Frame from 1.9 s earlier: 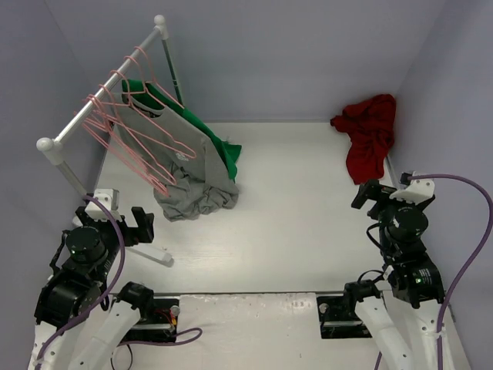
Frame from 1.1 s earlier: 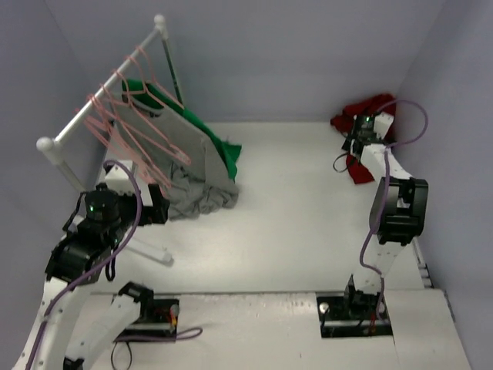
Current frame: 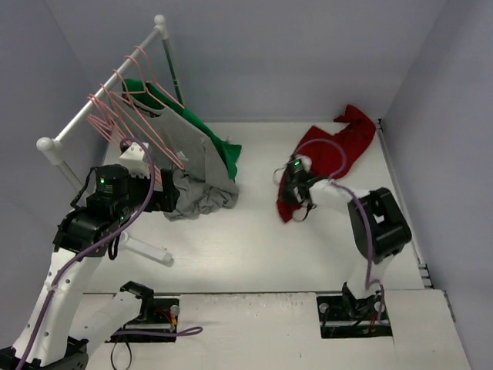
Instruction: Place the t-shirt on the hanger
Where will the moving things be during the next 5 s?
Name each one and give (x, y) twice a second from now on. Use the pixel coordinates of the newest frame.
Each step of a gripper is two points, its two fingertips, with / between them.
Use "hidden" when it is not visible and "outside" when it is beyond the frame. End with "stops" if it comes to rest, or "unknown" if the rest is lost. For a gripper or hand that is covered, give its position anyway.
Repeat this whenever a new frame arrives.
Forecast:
red t-shirt: (327, 159) (261, 199) (248, 207) (248, 207) (258, 218) (270, 232) (271, 234) (271, 234) (271, 233) (271, 230) (275, 194)
left gripper: (152, 177)/(166, 169) (159, 177)/(175, 169) (169, 179)/(185, 173) (177, 183)/(193, 178) (205, 194)/(219, 193) (235, 204)/(249, 210) (240, 203)/(256, 209) (239, 205)/(256, 211) (241, 207)/(252, 213) (246, 206)/(249, 209) (231, 168)/(234, 169)
right gripper: (283, 197)/(287, 200) (267, 218)/(280, 221) (266, 193)/(280, 196) (273, 169)/(282, 171) (287, 182)/(298, 186) (302, 197)/(317, 203) (311, 195)/(327, 198) (307, 200)/(322, 200) (307, 199)/(318, 199) (313, 194)/(316, 195) (334, 157)/(337, 158)

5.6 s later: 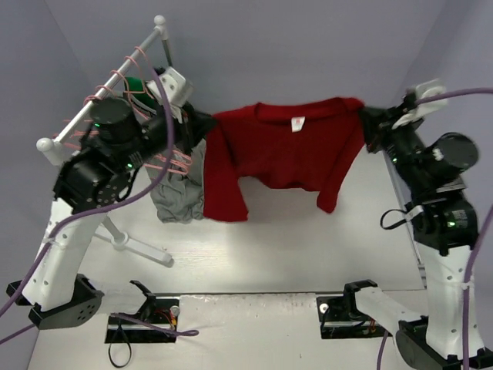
red t-shirt: (279, 152) (275, 198) (276, 207) (275, 212) (275, 215) stops
left gripper: (213, 121)/(216, 122) (217, 186)/(219, 188) (212, 220)/(214, 222) (197, 224)/(202, 224) (166, 201)/(178, 196) (142, 190)/(158, 183) (128, 198)/(144, 190) (116, 204)/(133, 196) stops
right gripper: (360, 112)/(361, 115) (323, 180)/(325, 183) (311, 217)/(312, 220) (291, 213)/(296, 219) (256, 167)/(267, 178) (222, 140)/(238, 154) (191, 144)/(206, 156) (165, 145)/(180, 157) (161, 139)/(177, 151) stops

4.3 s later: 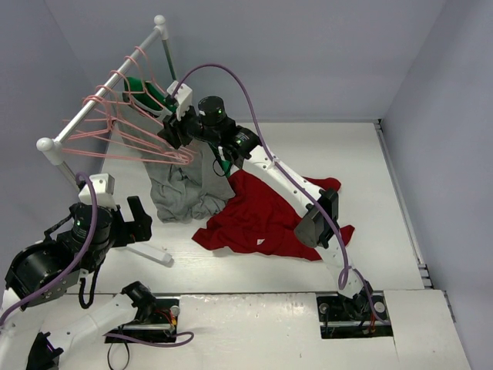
pink hanger: (144, 123) (143, 124) (143, 125) (143, 126) (142, 127) (139, 129) (141, 128) (142, 127) (137, 113) (143, 117) (174, 132)
left gripper: (116, 205)/(133, 197) (115, 207)/(132, 198) (114, 209)/(131, 200) (115, 209)/(132, 201) (116, 210)/(133, 201) (115, 211)/(132, 203) (113, 213)/(130, 204) (110, 215)/(127, 206) (110, 216)/(127, 206) (112, 215)/(129, 206) (127, 205)/(144, 197)
right gripper: (159, 135)/(176, 147) (159, 138)/(175, 151) (159, 142)/(175, 154) (158, 141)/(175, 154) (157, 137)/(176, 151) (154, 138)/(173, 151) (157, 142)/(173, 155) (161, 144)/(172, 155) (164, 134)/(170, 140) (177, 138)/(180, 141) (211, 160)/(214, 163)

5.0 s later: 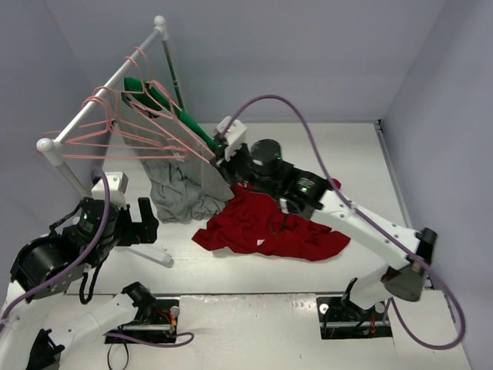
red t-shirt: (274, 217) (274, 217) (274, 217) (274, 217) (274, 217) (274, 217) (272, 214) (268, 214) (265, 214) stops
pink hanger: (174, 132) (263, 150) (322, 166) (321, 171) (318, 175) (311, 178) (294, 190) (278, 206) (268, 214) (265, 213) (263, 211)
left gripper: (127, 205)/(144, 197) (173, 178)/(191, 173) (230, 220)/(246, 224) (229, 230)/(247, 234) (229, 239)/(247, 241) (232, 244)/(237, 245) (216, 225)/(219, 226) (206, 197)/(209, 198) (206, 186)/(209, 187) (205, 191)/(208, 192) (205, 193)/(208, 193)
right gripper: (211, 160)/(214, 163) (281, 182)/(285, 182) (324, 200)/(327, 199) (323, 203)/(327, 203) (321, 208)/(325, 207) (316, 210)/(320, 209) (306, 220)/(310, 219) (298, 236)/(301, 233) (293, 243)/(295, 240) (291, 241)/(293, 238) (289, 238)/(291, 235)

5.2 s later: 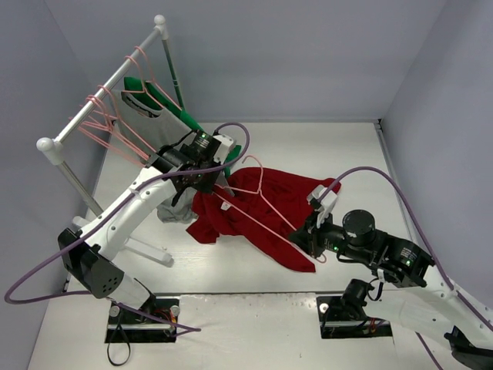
red t-shirt: (262, 214) (251, 207) (244, 203) (240, 206) (237, 206) (244, 190) (237, 201) (233, 203) (233, 201) (240, 199) (236, 202)
pink hanger: (262, 211) (262, 193) (259, 194) (246, 201) (255, 190) (290, 162) (260, 189) (243, 191) (247, 174) (259, 181) (245, 186)
left gripper: (206, 192)/(210, 193) (210, 177)/(213, 177) (199, 170)/(202, 170) (199, 173)/(202, 174) (212, 165)/(215, 166) (228, 154)/(231, 156) (206, 161)/(209, 162) (200, 163)/(203, 165) (206, 157)/(209, 159) (210, 151)/(214, 152) (209, 156)/(212, 158)
right gripper: (287, 237)/(290, 234) (287, 226)/(290, 223) (287, 228)/(290, 225) (277, 232)/(280, 229) (287, 219)/(289, 216) (317, 200)/(320, 197) (292, 223)/(295, 220) (278, 220)/(280, 217) (282, 202)/(284, 199) (293, 213)/(295, 210) (279, 214)/(281, 211)

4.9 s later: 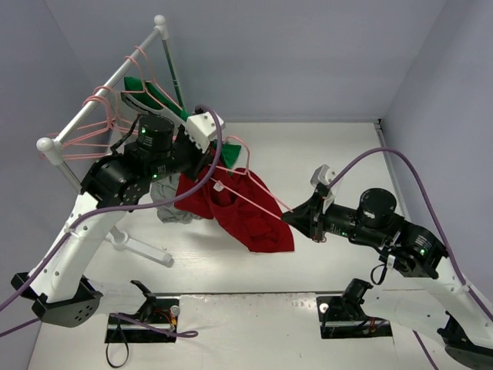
red t-shirt: (236, 204) (232, 194) (230, 182) (237, 183) (241, 185) (243, 187) (241, 194) (238, 198) (233, 198) (227, 199) (221, 201)
pink hanger: (247, 190) (234, 169) (234, 152) (248, 154) (257, 160) (258, 160) (251, 167) (246, 172) (242, 172) (233, 164) (223, 156)
left gripper: (208, 158)/(211, 160) (215, 150)/(218, 152) (225, 139)/(227, 141) (250, 146)/(252, 149) (259, 153)/(261, 156) (253, 157)/(262, 170) (235, 141)/(242, 155) (229, 140)/(235, 154) (229, 153)/(233, 162) (222, 153)/(226, 159) (215, 153)/(219, 157)
right gripper: (281, 218)/(283, 215) (269, 197)/(271, 194) (267, 186)/(269, 183) (280, 191)/(282, 188) (283, 197)/(286, 193) (284, 195)/(287, 192) (280, 199)/(282, 196) (276, 202)/(278, 199) (273, 201)/(276, 199) (267, 193)/(273, 199) (260, 184)/(269, 199)

